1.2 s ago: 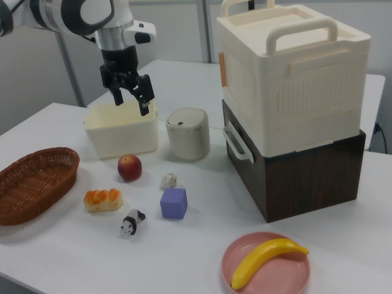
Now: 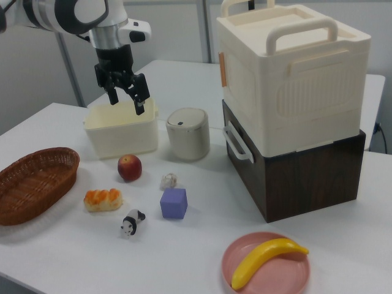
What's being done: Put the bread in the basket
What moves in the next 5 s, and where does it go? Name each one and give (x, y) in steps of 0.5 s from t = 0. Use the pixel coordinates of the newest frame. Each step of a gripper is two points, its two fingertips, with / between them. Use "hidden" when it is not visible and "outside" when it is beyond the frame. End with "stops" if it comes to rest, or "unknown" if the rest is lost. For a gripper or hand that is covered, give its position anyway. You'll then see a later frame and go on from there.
gripper: (141, 114)/(117, 105) (140, 117)/(116, 108) (137, 121)/(113, 112) (129, 126)/(107, 116) (119, 141)/(105, 126) (100, 151)/(95, 133) (84, 166)/(82, 149) (97, 177)/(94, 162) (97, 190)/(93, 176) (106, 197)/(103, 183) (107, 207)/(104, 194)

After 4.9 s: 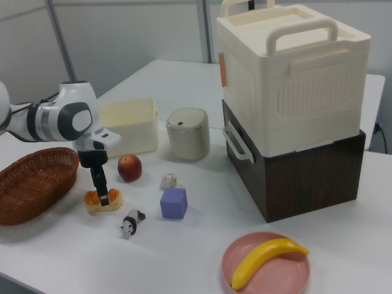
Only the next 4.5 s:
golden bread roll: (103, 200) (104, 202) (96, 193) (73, 168) (50, 142) (39, 147) (44, 156) (51, 165) stops
gripper: (107, 206)/(104, 193) (107, 207)/(105, 202) (109, 194)/(108, 192) (90, 151)/(89, 150) (54, 135)/(52, 134) (41, 146)/(38, 145) (45, 151)/(32, 142) (59, 141)/(40, 137) (87, 123)/(64, 121) (119, 120)/(93, 113)

